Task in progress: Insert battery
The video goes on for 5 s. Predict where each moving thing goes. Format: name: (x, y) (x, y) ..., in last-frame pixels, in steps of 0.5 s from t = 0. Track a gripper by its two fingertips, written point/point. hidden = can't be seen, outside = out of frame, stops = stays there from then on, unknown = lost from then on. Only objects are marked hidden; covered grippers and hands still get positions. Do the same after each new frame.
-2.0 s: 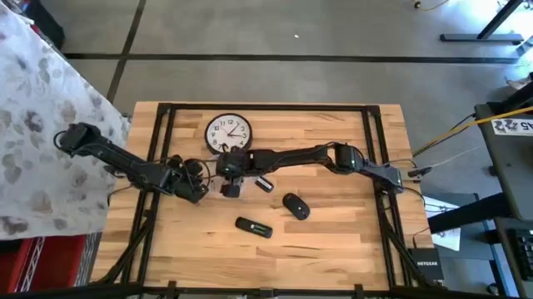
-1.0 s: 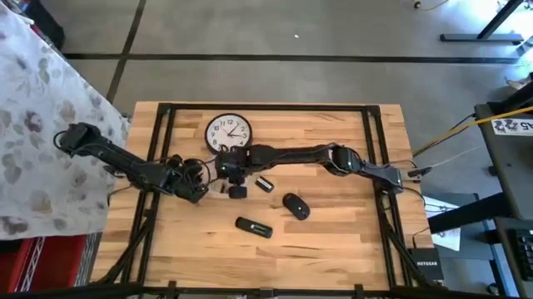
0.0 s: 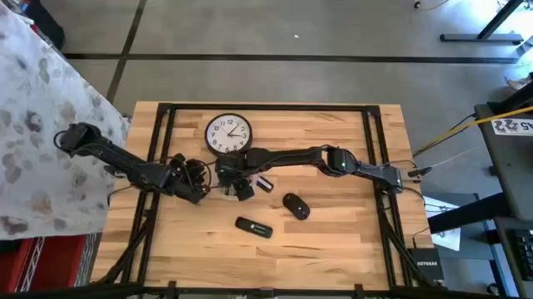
clear plastic tub of batteries: (232, 179) (237, 179) (240, 179) (242, 179) (243, 179) (241, 180) (240, 180) (238, 180) (235, 180) (233, 180) (231, 180)

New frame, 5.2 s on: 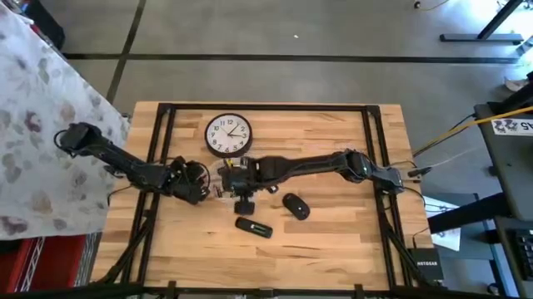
left gripper: (209, 194)/(209, 188) (205, 203)/(207, 189) (210, 212)/(213, 197) (216, 215)/(217, 205) (222, 218)/(223, 209) (230, 221)/(230, 211) (236, 223)/(236, 212) (236, 223)/(236, 213) (237, 224)/(237, 213) (240, 226)/(240, 215) (244, 227)/(244, 215)
right gripper: (232, 188)/(232, 184) (247, 223)/(248, 218) (249, 219)/(249, 214) stops

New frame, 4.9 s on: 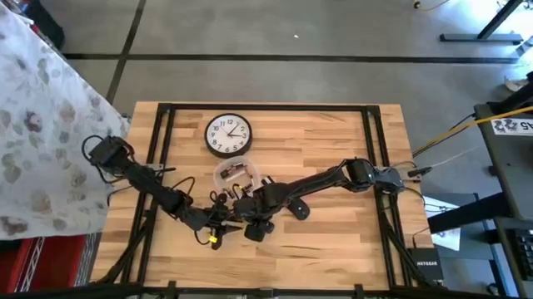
left gripper: (242, 228)/(243, 216) (249, 221)/(249, 213) (250, 219)/(250, 211) (248, 218)/(248, 210) (244, 219)/(246, 211) (247, 223)/(248, 215) (247, 221)/(248, 212) (248, 218)/(247, 209) (247, 224)/(247, 214) (245, 230)/(247, 219) (250, 232)/(252, 222)
right gripper: (248, 217)/(249, 213) (252, 220)/(252, 216) (252, 220)/(253, 216) (252, 220)/(253, 216) (253, 220)/(253, 216) (253, 221)/(254, 217) (252, 221)/(253, 217) (252, 220)/(252, 216) (253, 223)/(253, 219) (254, 227)/(254, 223) (255, 228)/(255, 224)

